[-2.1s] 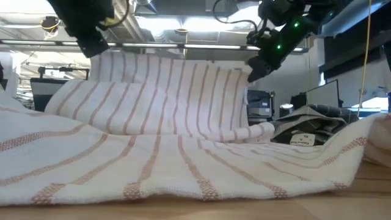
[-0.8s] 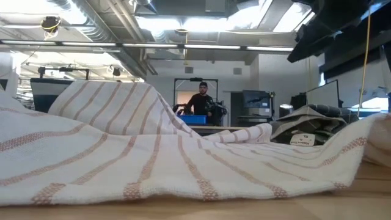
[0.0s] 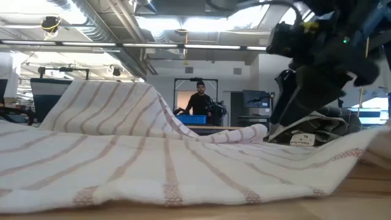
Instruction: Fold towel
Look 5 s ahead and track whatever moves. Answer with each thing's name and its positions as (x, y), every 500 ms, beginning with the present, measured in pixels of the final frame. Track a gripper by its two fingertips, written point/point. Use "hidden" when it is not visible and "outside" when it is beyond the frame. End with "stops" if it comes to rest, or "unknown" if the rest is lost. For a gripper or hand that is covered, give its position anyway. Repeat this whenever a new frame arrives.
white towel with brown stripes: (162, 154) (162, 154) (162, 153) (162, 152) (162, 152) (162, 153) (162, 155) (171, 163) stops
robot's left gripper: outside outside outside (34, 92)/(22, 83) outside outside outside outside outside outside (104, 24)/(105, 22)
robot's right gripper: (281, 115)/(271, 114) (264, 108)/(260, 107) (255, 106)/(252, 104) (258, 108)/(254, 107) (255, 106)/(252, 105) (255, 106)/(252, 105) (267, 85)/(255, 88) outside/(357, 89) outside/(355, 94) (239, 79)/(235, 75) (223, 127)/(222, 122)

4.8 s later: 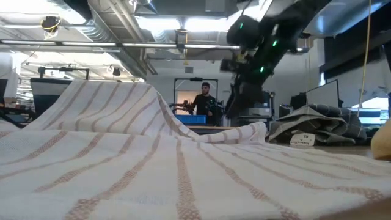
white towel with brown stripes: (171, 163) (171, 163) (173, 163) (175, 163) (179, 164) (181, 163) (181, 162) (181, 162) (181, 162) (188, 152) (186, 158)
robot's left gripper: (92, 19)/(91, 16) (109, 25)/(111, 23) (112, 23)/(113, 21) (112, 29)/(113, 27) (111, 48)/(112, 47) (130, 57)/(132, 60) (142, 80)/(141, 81) (140, 100)/(139, 101) (137, 102)/(137, 102) (130, 53)/(130, 53) (82, 56)/(82, 56)
robot's right gripper: (226, 111)/(224, 106) (225, 136)/(224, 132) (229, 133)/(229, 132) (234, 124)/(234, 124) (262, 126)/(261, 126) (264, 116)/(264, 116) (252, 108)/(252, 108) (250, 107)/(250, 107) (248, 105)/(248, 105) (254, 50)/(254, 50) (258, 76)/(258, 76)

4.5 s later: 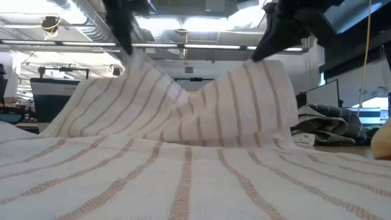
white towel with brown stripes: (188, 152) (186, 158) (184, 164) (183, 169) (183, 169) (183, 170) (183, 170) (183, 170) (184, 166) (188, 150) (187, 144)
robot's left gripper: (130, 53)/(130, 53) (82, 56)/(82, 56) (51, 71)/(51, 71) (7, 103)/(7, 102) (18, 101)/(18, 101) (19, 100)/(19, 100) (21, 99)/(21, 99) (21, 99)/(21, 99) (21, 95)/(21, 95) (95, 28)/(95, 28) (114, 27)/(114, 27)
robot's right gripper: (254, 50)/(254, 50) (258, 76)/(258, 76) (277, 78)/(277, 78) (304, 82)/(296, 89) (297, 102)/(279, 114) (261, 90)/(258, 89) (250, 125)/(253, 125) (248, 139)/(251, 141) (257, 128)/(257, 128) (266, 37)/(267, 38) (261, 30)/(261, 30)

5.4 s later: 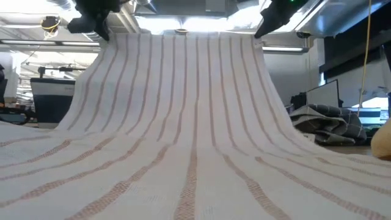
white towel with brown stripes: (186, 141) (186, 138) (186, 134) (188, 127) (190, 120) (192, 114) (194, 111) (194, 110) (191, 110) (191, 110) (195, 110)
robot's left gripper: (109, 38)/(109, 38) (116, 25)/(116, 25) (97, 22)/(97, 22) (57, 21)/(57, 21) outside outside outside outside outside outside outside
robot's right gripper: (257, 31)/(257, 31) (258, 10)/(258, 10) outside (300, 5)/(300, 6) outside outside outside outside outside outside outside

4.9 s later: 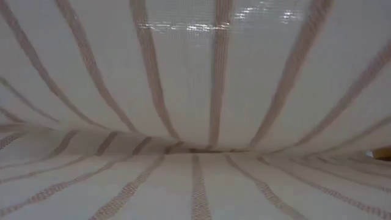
white towel with brown stripes: (195, 110) (195, 112) (195, 149) (195, 174) (195, 174) (195, 175) (193, 176) (191, 175) (189, 169) (188, 164) (188, 164)
robot's left gripper: outside outside outside outside (32, 37)/(21, 29) (70, 134)/(67, 137) (63, 138)/(61, 140) (79, 123)/(77, 125) (52, 138)/(52, 142) (61, 133)/(60, 135) (53, 107)/(49, 104)
robot's right gripper: outside outside outside outside outside (295, 131)/(289, 128) (309, 140)/(305, 139) (299, 116)/(295, 116) (303, 128)/(301, 129) outside outside

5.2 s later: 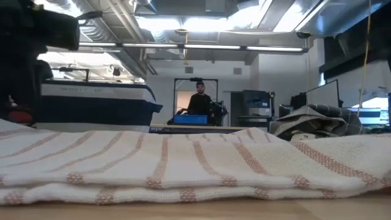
white towel with brown stripes: (188, 164) (188, 164) (182, 164) (178, 164) (180, 166) (180, 167) (177, 167) (180, 173) (180, 172) (181, 168) (183, 167)
robot's left gripper: (35, 110)/(30, 106) outside outside outside outside outside outside outside (77, 98)/(74, 99) (56, 144)/(56, 147) (76, 122)/(75, 123)
robot's right gripper: outside outside/(375, 70) outside/(387, 143) (360, 113)/(337, 118) (376, 165)/(357, 164) (375, 146)/(357, 146) (321, 128)/(309, 126) (349, 140)/(332, 139) (256, 97)/(253, 97) (267, 138)/(269, 138) (271, 131)/(272, 132)

